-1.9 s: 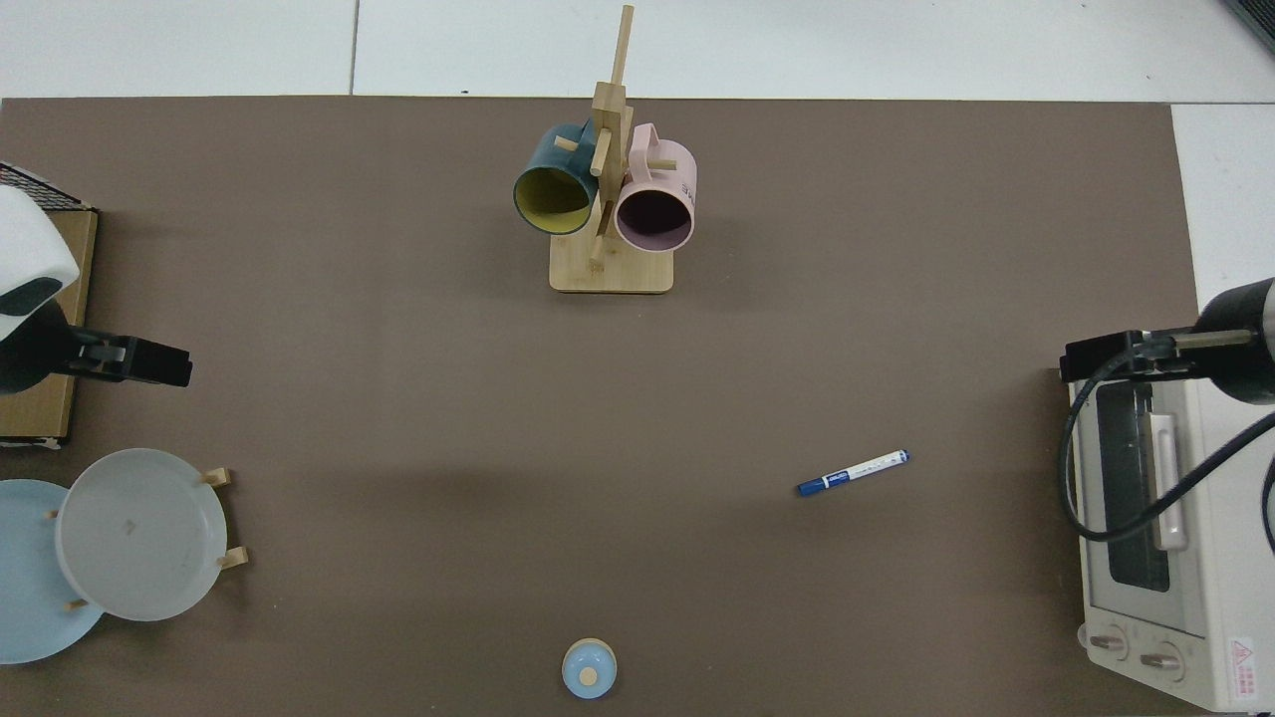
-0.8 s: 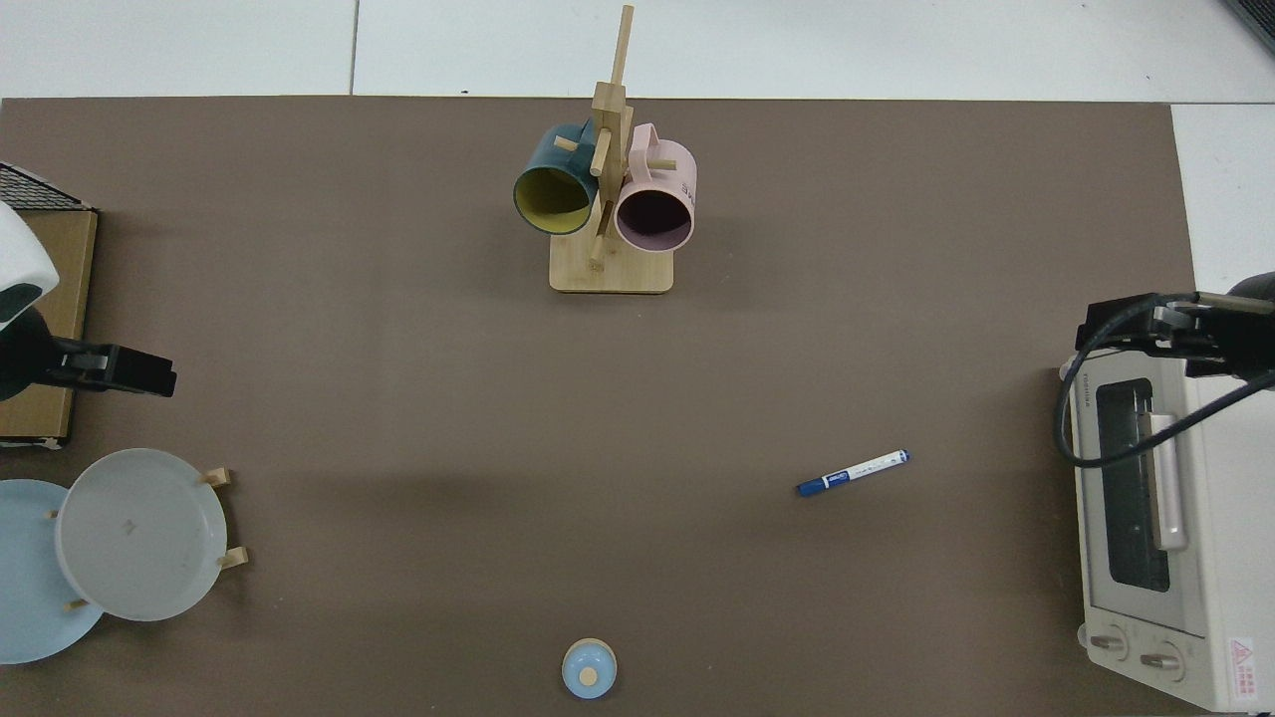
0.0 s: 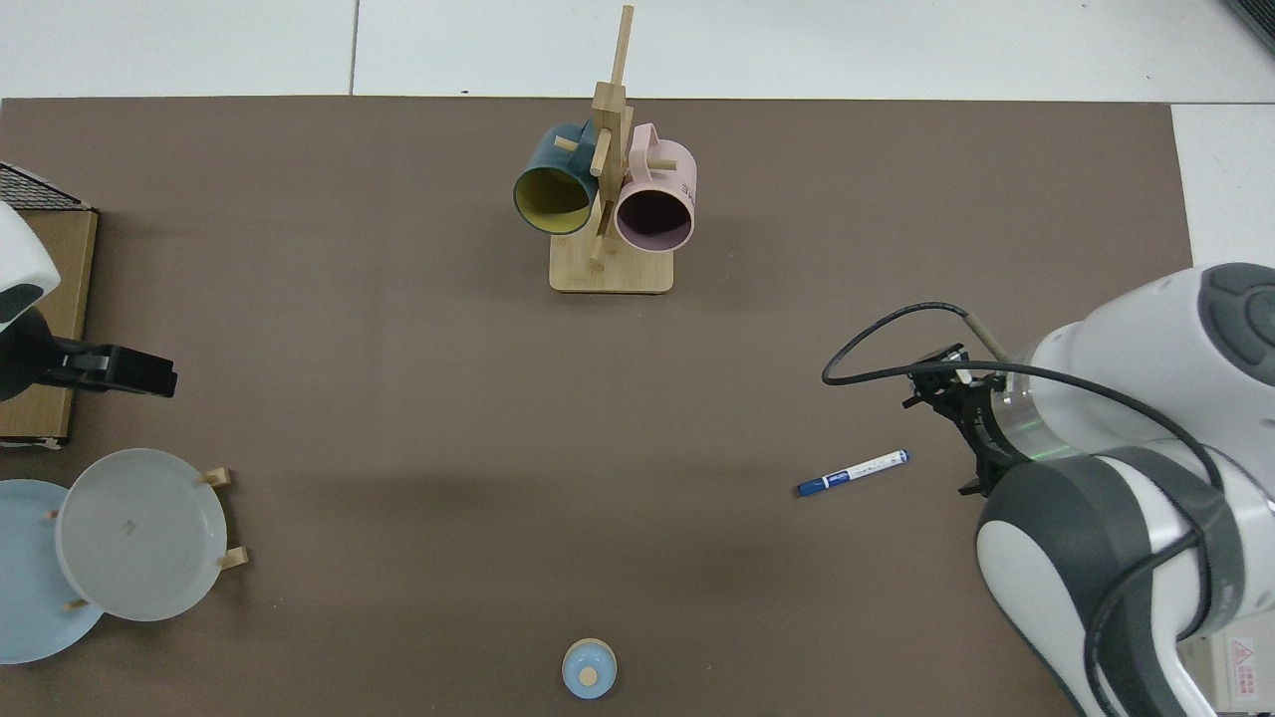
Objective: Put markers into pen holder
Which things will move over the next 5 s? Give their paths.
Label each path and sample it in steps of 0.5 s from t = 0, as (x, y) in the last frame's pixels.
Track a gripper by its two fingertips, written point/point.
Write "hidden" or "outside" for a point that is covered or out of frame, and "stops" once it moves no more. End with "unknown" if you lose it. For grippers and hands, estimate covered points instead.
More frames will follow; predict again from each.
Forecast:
white marker with blue cap: (853, 472) (853, 472) (853, 472) (853, 472) (853, 473) (854, 479) (853, 483) (789, 438) (657, 429) (551, 433) (496, 441)
robot's left gripper: (168, 386)/(66, 377) (169, 386)/(67, 377) (181, 385)/(79, 375) (197, 386)/(95, 374) (226, 385)/(125, 373) (226, 386)/(124, 373) (228, 387)/(126, 374) (299, 397)/(203, 369) (365, 430)/(294, 362) (394, 455)/(359, 360) (390, 465)/(390, 362)
robot's right gripper: (966, 485)/(913, 406) (931, 530)/(890, 456) (918, 513)/(888, 443) (926, 514)/(900, 446) (912, 514)/(887, 446) (902, 503)/(885, 459) (895, 486)/(890, 474) (824, 437)/(821, 422) (701, 432)/(698, 415) (588, 447)/(587, 430) (547, 452)/(549, 434)

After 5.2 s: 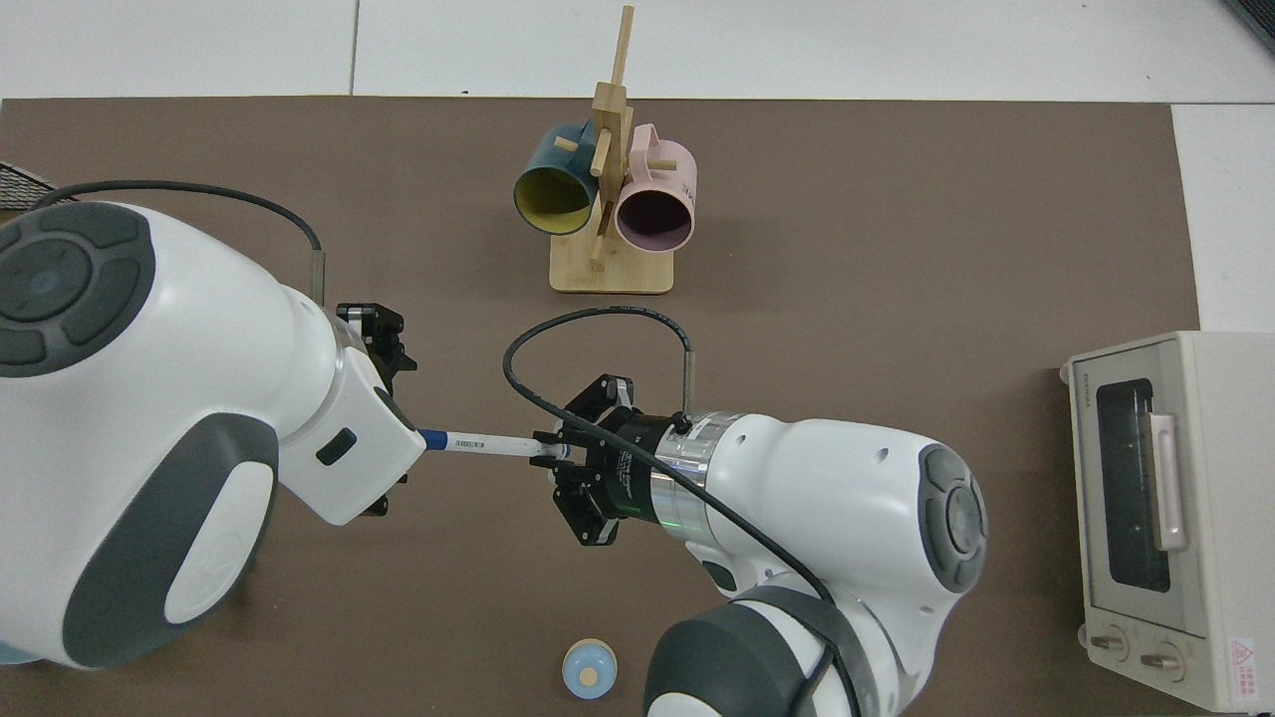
white marker with blue cap: (484, 444) (476, 445) (455, 460) (448, 460) (417, 458) (290, 444) (105, 410) (8, 402) hidden hidden hidden
robot's left gripper: (397, 475)/(407, 371) (386, 496)/(406, 392) (417, 488)/(431, 425) (418, 468)/(421, 449) (390, 468)/(393, 449) (250, 459)/(252, 441) (33, 435)/(31, 417) outside outside outside outside
robot's right gripper: (537, 460)/(540, 442) (527, 467)/(530, 450) (509, 477)/(512, 459) (505, 478)/(507, 460) (508, 512)/(510, 459) (671, 549)/(627, 466) (923, 492)/(838, 442) (1123, 451)/(1014, 436) (1256, 410)/(1141, 409) (1255, 381)/(1138, 388) (1242, 387)/(1126, 395)

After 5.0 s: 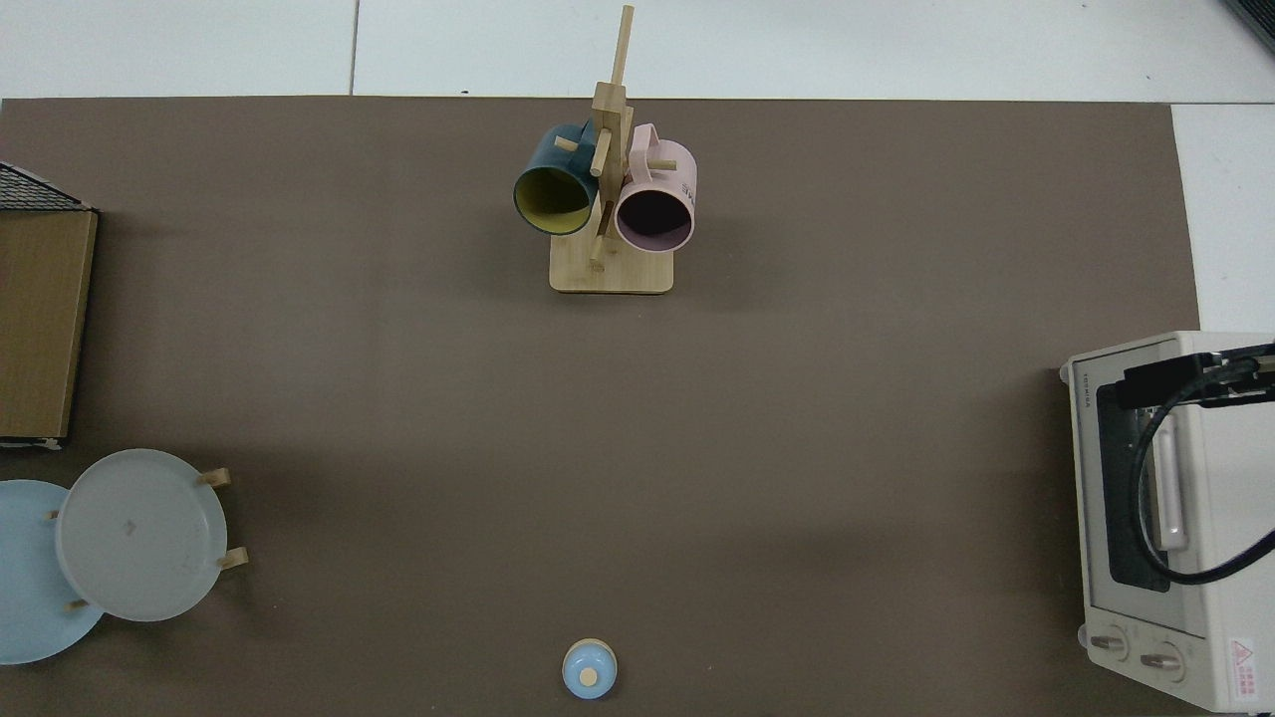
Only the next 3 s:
robot's left gripper: outside outside outside (62, 378)/(21, 301) (194, 379)/(116, 351) (233, 359)/(143, 358) (212, 357)/(112, 354)

